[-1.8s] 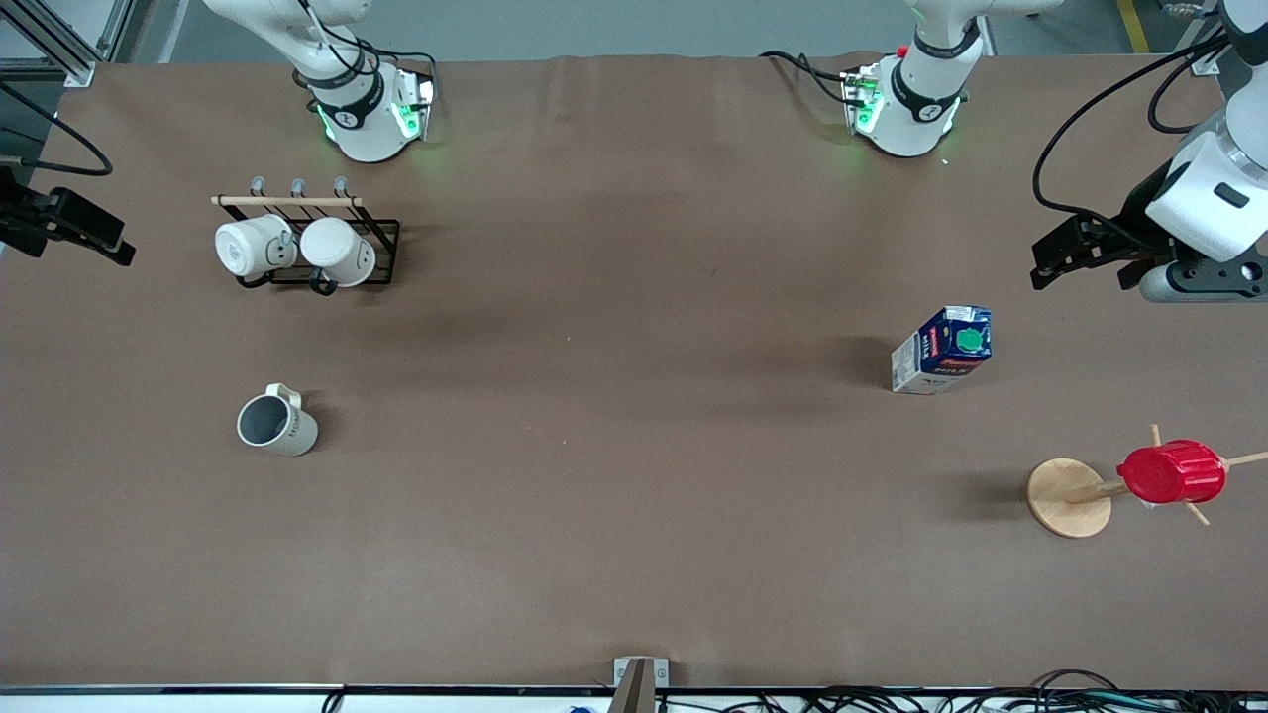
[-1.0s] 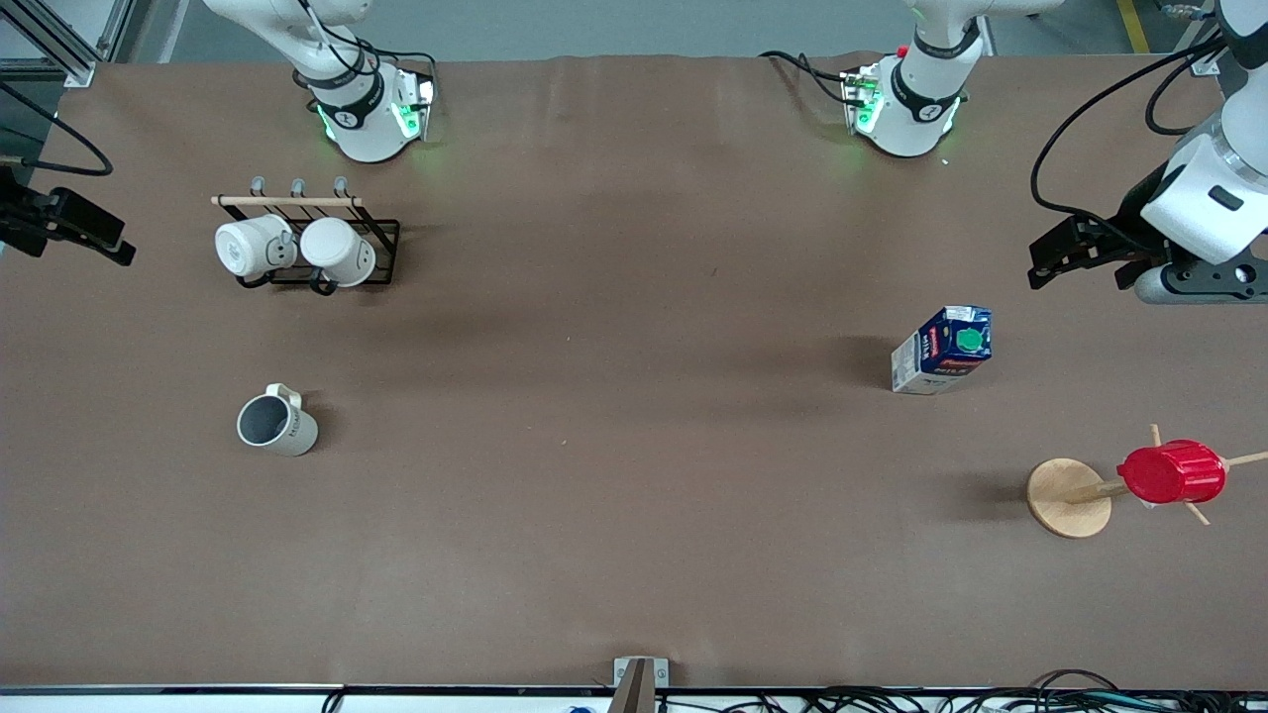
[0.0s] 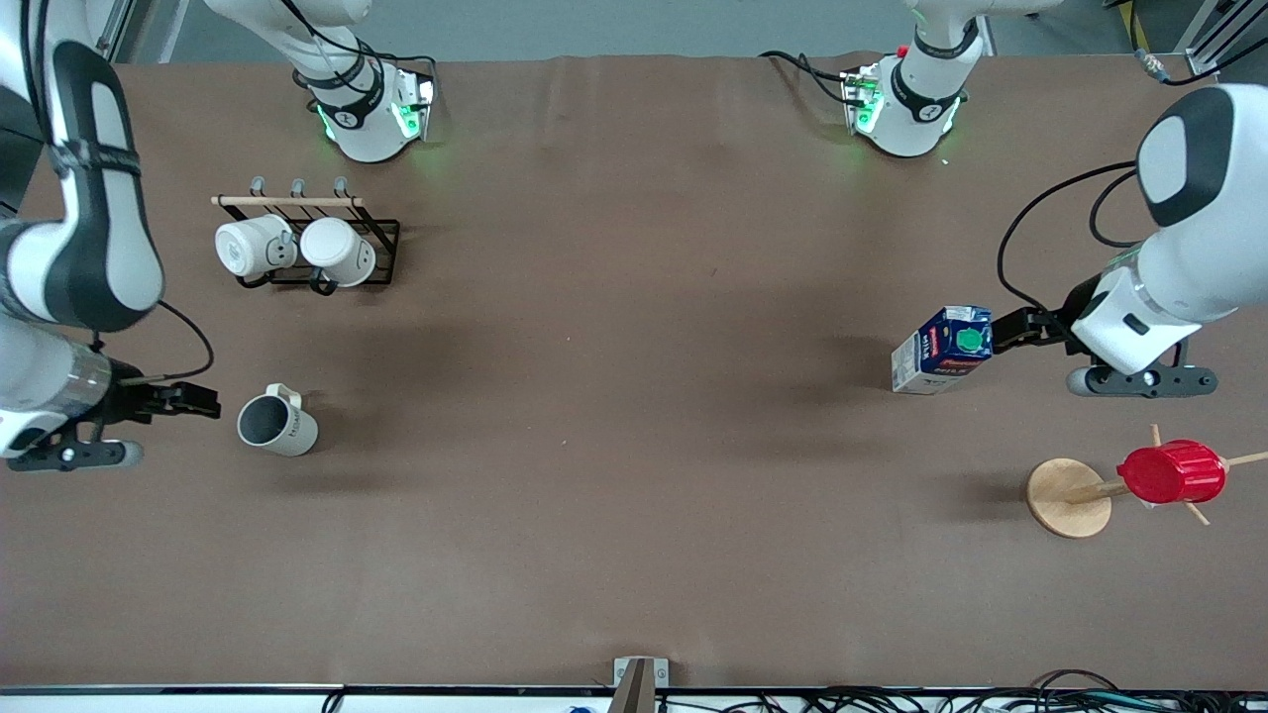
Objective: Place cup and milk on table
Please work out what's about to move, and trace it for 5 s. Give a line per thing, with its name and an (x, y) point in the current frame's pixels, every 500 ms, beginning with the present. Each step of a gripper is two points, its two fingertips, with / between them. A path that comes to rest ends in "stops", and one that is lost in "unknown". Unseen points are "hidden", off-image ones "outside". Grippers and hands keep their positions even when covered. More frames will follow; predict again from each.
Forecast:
grey mug: (277, 422) (277, 422) (277, 422) (279, 423) (325, 425) (486, 395) (592, 385) (612, 378) (624, 372) stops
blue and white milk carton: (941, 351) (941, 351) (941, 351) (941, 351) (941, 351) (941, 351) (943, 358) (925, 399) (892, 430) (797, 410) (724, 382)
robot's left gripper: (997, 347)/(1066, 347) (979, 352)/(1041, 352) (963, 353)/(1022, 352) (952, 354)/(1010, 354) (943, 349)/(999, 348) (939, 339)/(994, 338) (948, 339)/(981, 339) (957, 383)/(991, 384) (900, 409)/(932, 411) (796, 387)/(828, 388) (712, 355)/(743, 356)
robot's right gripper: (150, 415)/(213, 410) (190, 430)/(247, 423) (224, 435)/(265, 430) (246, 435)/(249, 434) (284, 440)/(287, 439) (458, 404)/(460, 403) (569, 388)/(572, 388) (599, 374)/(602, 374) (598, 376)/(611, 376) (572, 382)/(625, 383) (396, 395)/(463, 413)

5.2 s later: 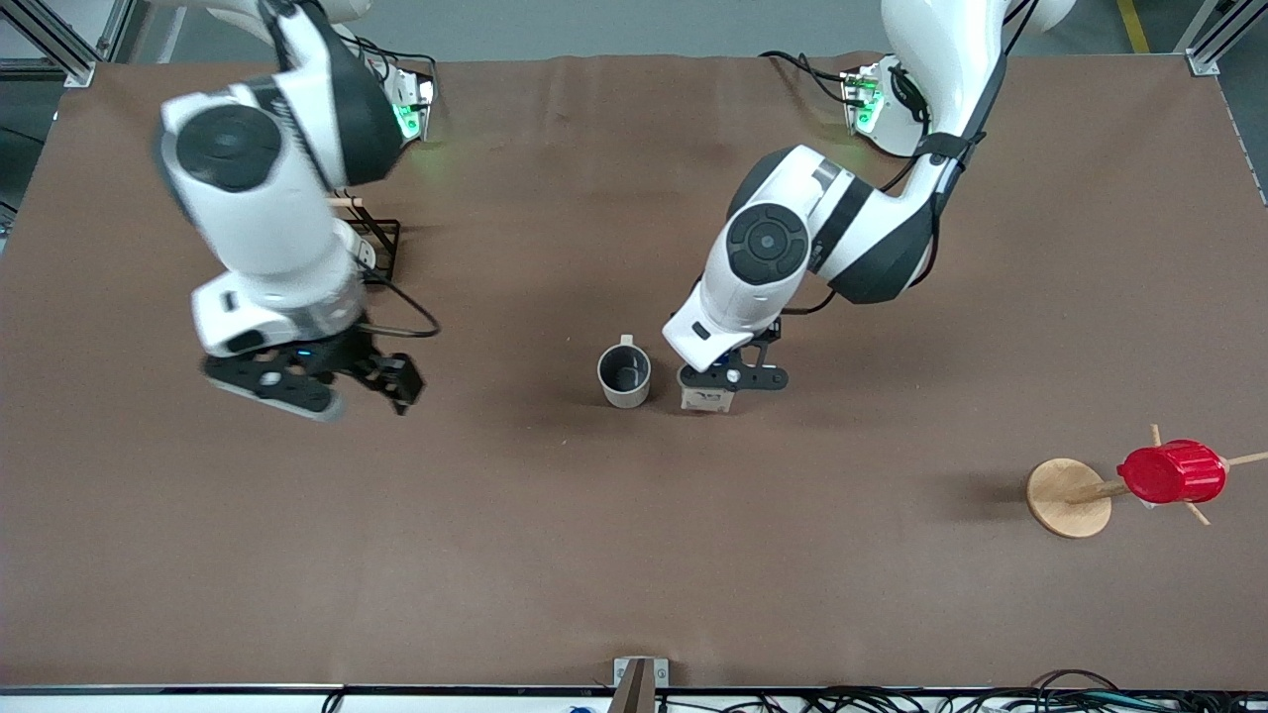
robot's left gripper: (701, 342)/(732, 343) (678, 323)/(708, 325) (681, 344)/(711, 346) (679, 344)/(709, 346) (684, 348)/(713, 349) (679, 346)/(717, 348) (668, 344)/(733, 345) (809, 370)/(880, 363) (925, 326)/(1002, 325) (1008, 284)/(1094, 280) (1021, 252)/(1101, 255)
robot's right gripper: (335, 386)/(404, 408) (169, 311)/(247, 330) (69, 256)/(153, 270) (75, 261)/(158, 268) (63, 264)/(146, 271) stops

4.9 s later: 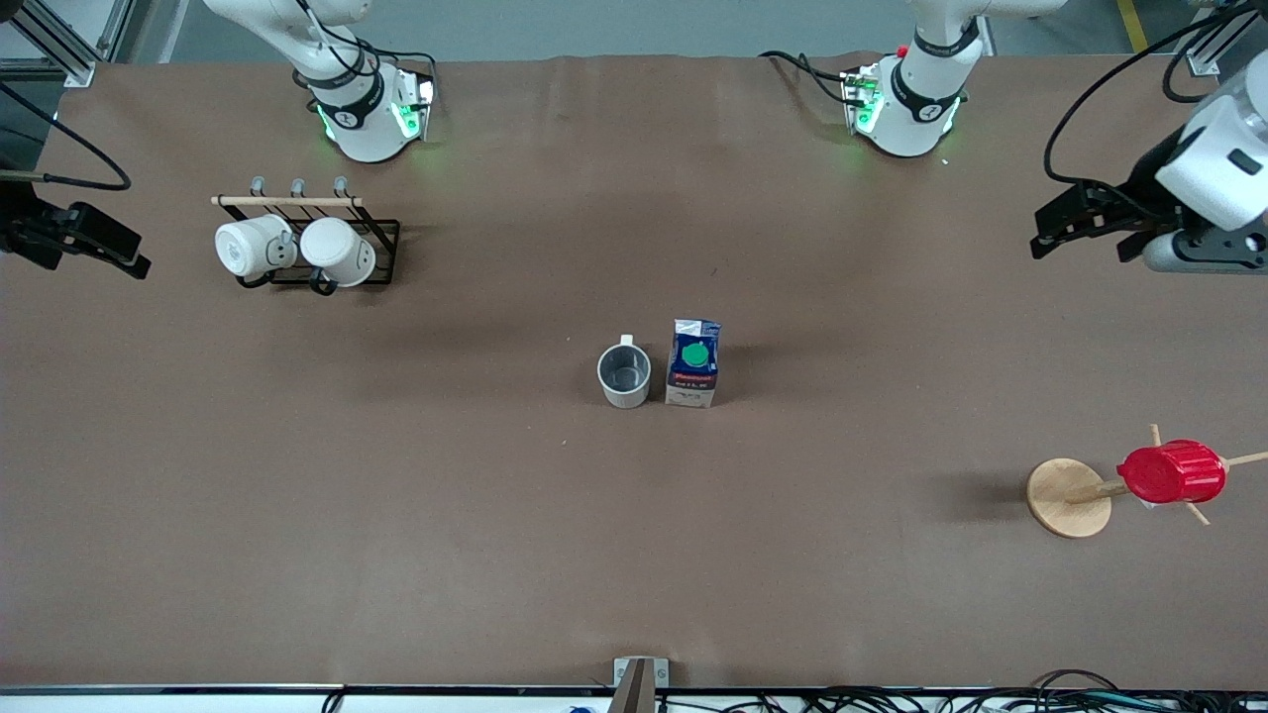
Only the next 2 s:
robot's left gripper: (1034, 253)/(1115, 256) (998, 258)/(1078, 258) (1017, 260)/(1098, 261) (1036, 254)/(1118, 254) (1027, 255)/(1109, 256)

